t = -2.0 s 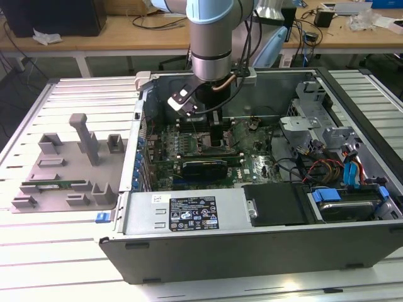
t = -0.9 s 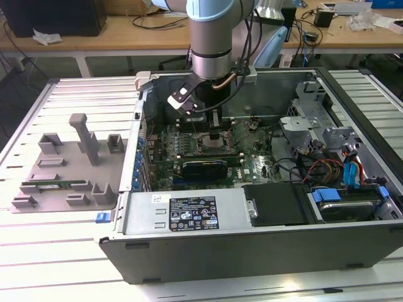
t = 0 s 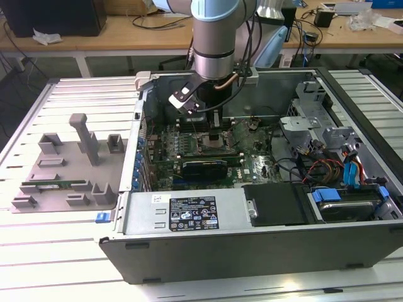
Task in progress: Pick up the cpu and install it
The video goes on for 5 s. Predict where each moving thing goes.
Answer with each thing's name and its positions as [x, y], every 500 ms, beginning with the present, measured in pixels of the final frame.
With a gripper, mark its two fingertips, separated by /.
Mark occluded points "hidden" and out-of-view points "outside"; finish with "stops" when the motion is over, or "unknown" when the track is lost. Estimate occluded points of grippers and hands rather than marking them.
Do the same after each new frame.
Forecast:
gripper: [214, 141]/[214, 140] [214, 142]/[214, 142] [214, 143]/[214, 142] [214, 143]/[214, 143] [214, 143]/[214, 143] [214, 137]/[214, 137] [214, 131]/[214, 130] [215, 126]/[215, 125] stops

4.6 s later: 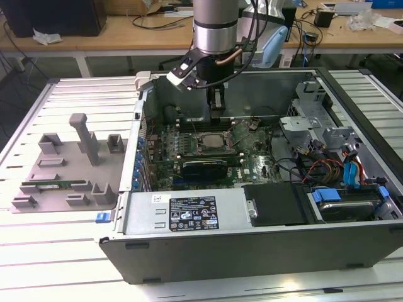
gripper: [215, 125]/[215, 125] [215, 125]/[215, 124] [218, 124]/[218, 124] [226, 123]/[226, 123] [233, 123]/[233, 123] [244, 123]/[244, 122] [255, 122]/[254, 122] [256, 125]/[256, 124] [256, 128]/[256, 128] [255, 131]/[255, 130] [254, 131]/[254, 130]

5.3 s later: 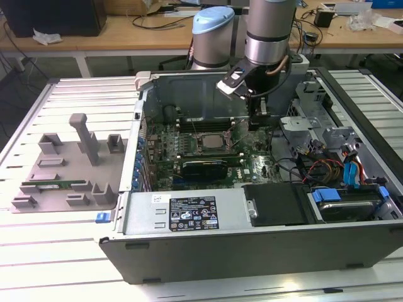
metal CPU socket retention frame: [237, 132] [232, 132] [227, 133] [222, 136] [218, 138] [213, 141] stops
gripper: [252, 131]/[252, 131] [242, 131]/[242, 131] [232, 132]/[232, 132] [228, 132]/[227, 132] [225, 132]/[225, 132] [224, 132]/[224, 132] [222, 133]/[221, 133] [220, 134]/[220, 134] stops

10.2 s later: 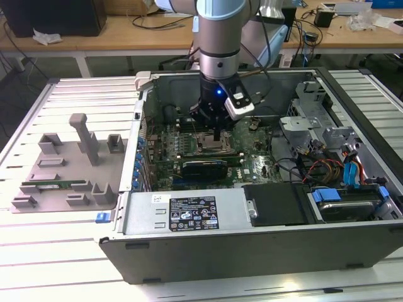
gripper: [217, 140]/[217, 140] [211, 141]/[211, 141] [207, 142]/[207, 142] [204, 144]/[204, 144] [201, 144]/[201, 144] [201, 144]/[200, 145] [201, 145]/[201, 145] stops

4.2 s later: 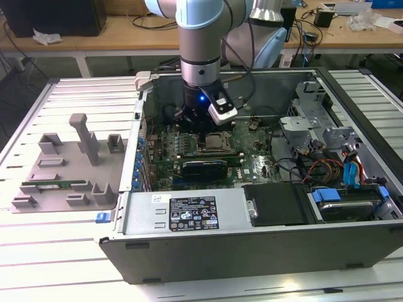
gripper: [203, 145]/[203, 145] [204, 145]/[204, 145] [204, 144]/[204, 144] [204, 141]/[204, 141] [204, 137]/[204, 137] [204, 135]/[204, 135] [205, 135]/[204, 135] [210, 135]/[210, 135] [214, 135]/[214, 135] stops

